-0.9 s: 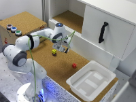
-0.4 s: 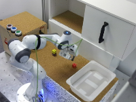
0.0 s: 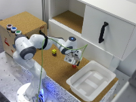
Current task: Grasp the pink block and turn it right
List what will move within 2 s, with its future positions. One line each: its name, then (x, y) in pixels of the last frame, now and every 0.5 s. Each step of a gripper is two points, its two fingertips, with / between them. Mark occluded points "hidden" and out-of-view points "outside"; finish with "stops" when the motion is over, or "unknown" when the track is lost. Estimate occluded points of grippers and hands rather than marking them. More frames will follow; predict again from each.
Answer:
gripper: (76, 61)/(70, 58) (76, 63)/(70, 61) (77, 65)/(70, 62) (76, 65)/(71, 63) (75, 64)/(73, 62)

